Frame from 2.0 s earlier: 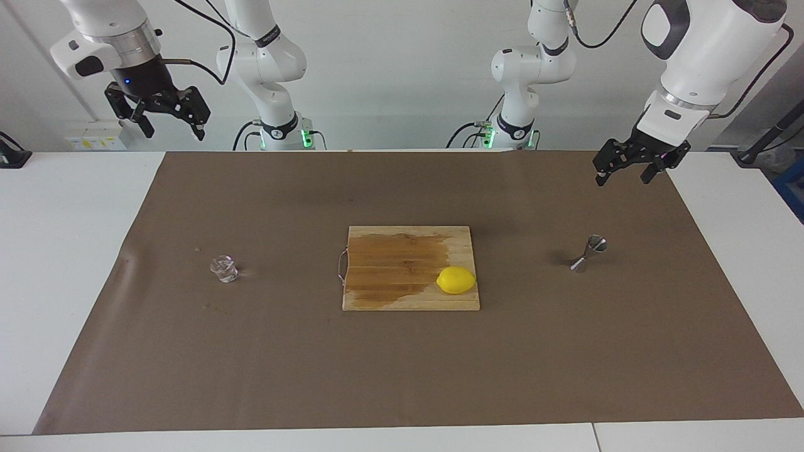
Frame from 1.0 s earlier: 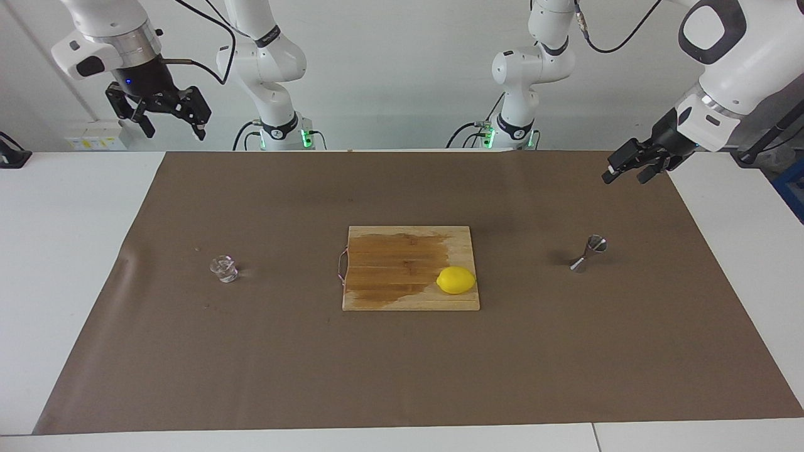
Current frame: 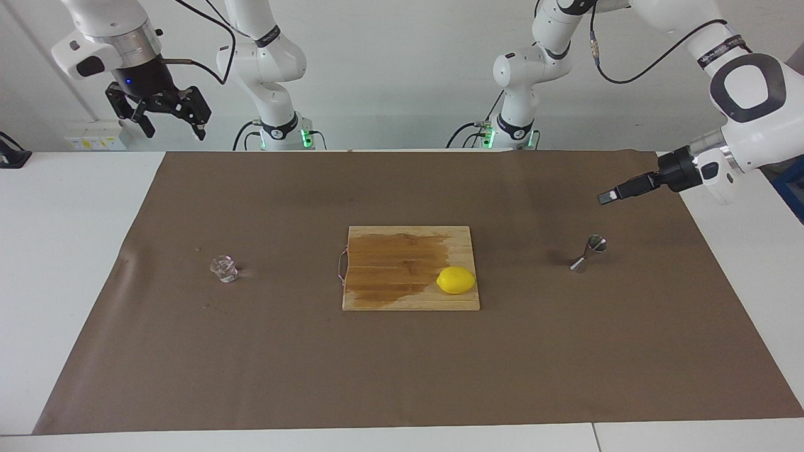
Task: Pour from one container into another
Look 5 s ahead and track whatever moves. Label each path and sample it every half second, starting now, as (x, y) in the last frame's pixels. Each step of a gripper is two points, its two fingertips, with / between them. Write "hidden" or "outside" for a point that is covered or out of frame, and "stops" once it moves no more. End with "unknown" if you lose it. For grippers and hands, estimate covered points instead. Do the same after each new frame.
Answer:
robot's left gripper: (602, 200)/(616, 196) (601, 202)/(602, 185) (612, 216)/(608, 194) (615, 230)/(607, 204) (617, 237)/(607, 209) (620, 249)/(609, 220) (619, 258)/(608, 227) (619, 260)/(608, 228) (612, 262)/(603, 230) (607, 263)/(598, 232) (605, 262)/(595, 232)

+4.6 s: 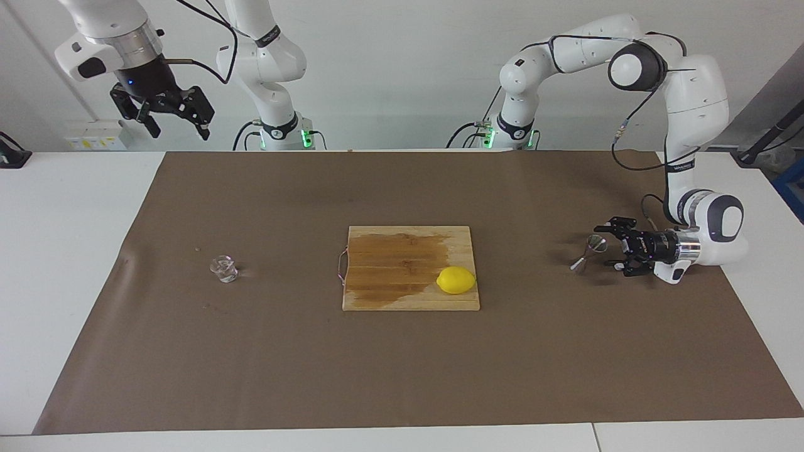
metal jigger: (589, 252) (589, 252) (589, 252) (589, 252) (589, 252) (588, 251) (587, 252) (585, 254) (567, 257) (524, 260) (468, 258)
robot's left gripper: (607, 262)/(598, 231) (605, 262)/(594, 232) (603, 262)/(593, 232) (602, 262)/(592, 232) (601, 261)/(591, 233) (596, 258)/(590, 237) (594, 256)/(590, 240) (593, 256)/(588, 240) (580, 263)/(575, 246) (530, 260)/(528, 243) (467, 259)/(467, 241)

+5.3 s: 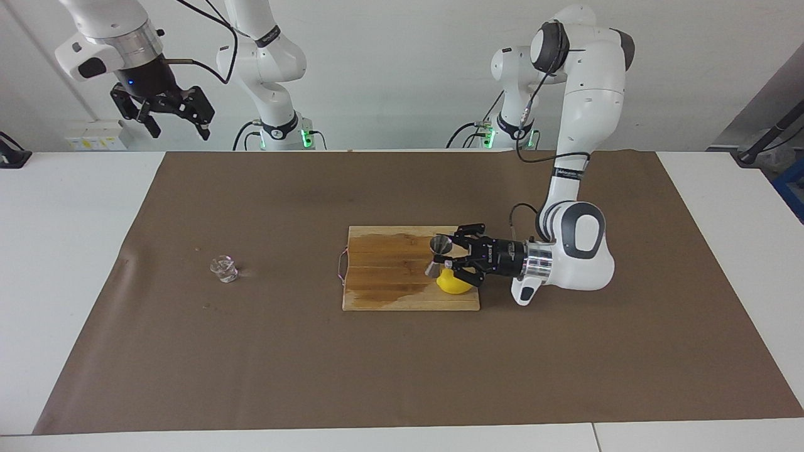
metal jigger: (437, 255) (411, 250) (408, 253) (408, 256) stops
robot's left gripper: (436, 257)/(437, 239) (404, 252)/(407, 234) (406, 256)/(408, 239) (403, 257)/(405, 241) (404, 261)/(406, 245) (405, 263)/(407, 246) (406, 264)/(408, 247) (410, 273)/(413, 240) (423, 279)/(424, 247) (483, 290)/(481, 256) (540, 274)/(542, 246)

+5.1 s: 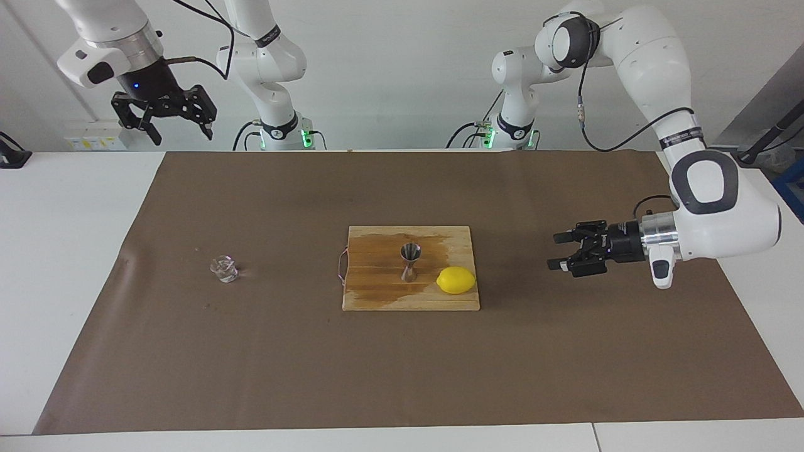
robot's left gripper: (551, 264)/(556, 240) (593, 222)/(622, 216) (604, 207)/(649, 206) (596, 189)/(640, 189) (587, 170)/(626, 168) (586, 170)/(625, 168) (596, 170)/(635, 167) (594, 170)/(634, 168) (614, 159)/(656, 157) (615, 144)/(658, 141) (610, 146)/(652, 143)
robot's right gripper: (160, 141)/(208, 137) (146, 202)/(188, 179) (151, 247)/(178, 214) (184, 259)/(198, 225) (199, 277)/(211, 244) (214, 284)/(224, 252) (217, 285)/(226, 253) (222, 288)/(231, 255) (225, 287)/(233, 258) (225, 287)/(233, 259) (228, 282)/(233, 265)

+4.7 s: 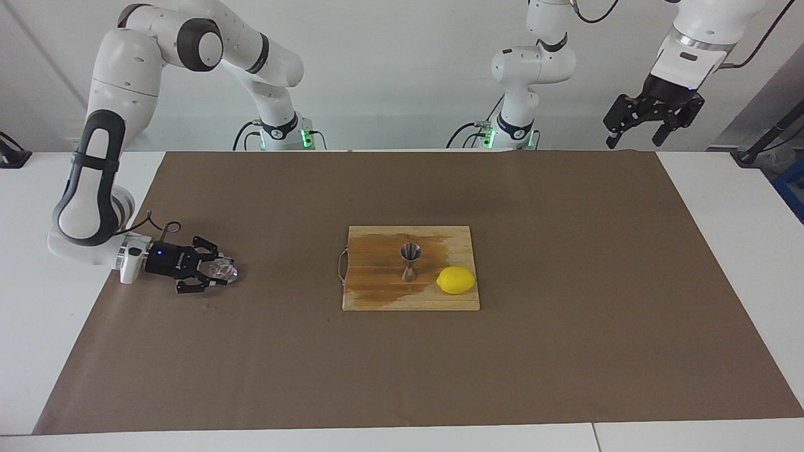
small clear glass: (224, 271) (223, 274) (236, 276) (274, 275) (328, 272) (369, 267) (391, 260) (392, 247) (392, 239) (394, 236) (396, 233)
robot's left gripper: (614, 144)/(656, 142) (608, 145)/(650, 142) (604, 140)/(645, 137) (595, 127)/(634, 125) (595, 127)/(634, 124) (595, 127)/(634, 124) (607, 142)/(648, 139) (615, 148)/(657, 145) stops
robot's right gripper: (227, 283)/(233, 263) (228, 283)/(233, 266) (238, 286)/(242, 268) (282, 294)/(288, 275) (331, 293)/(338, 273) (374, 286)/(380, 267) (390, 277)/(396, 258) (393, 264)/(398, 246) (391, 255)/(397, 238) (391, 254)/(398, 237) (396, 249)/(402, 232)

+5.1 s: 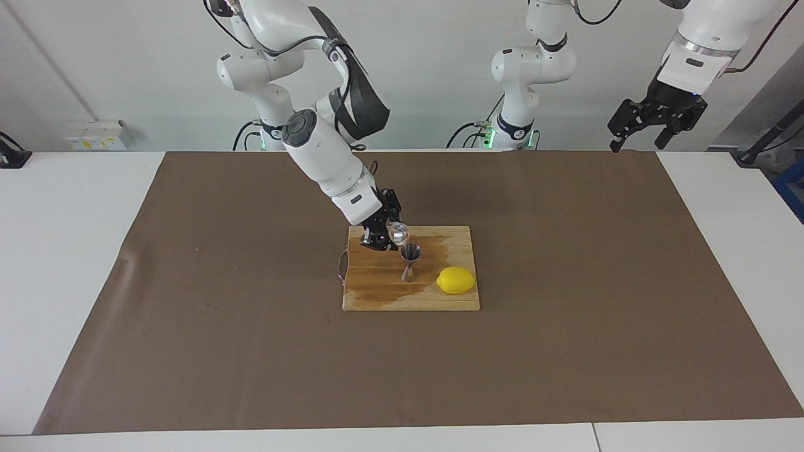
small clear glass: (397, 232) (397, 230) (398, 236) (397, 234) (399, 240) (398, 241) (400, 240) (401, 243) (404, 246) stops
robot's left gripper: (618, 148)/(659, 145) (616, 147)/(658, 144) (612, 151)/(653, 147) (612, 156)/(653, 153) (609, 163)/(649, 159) (608, 171)/(648, 167) stops

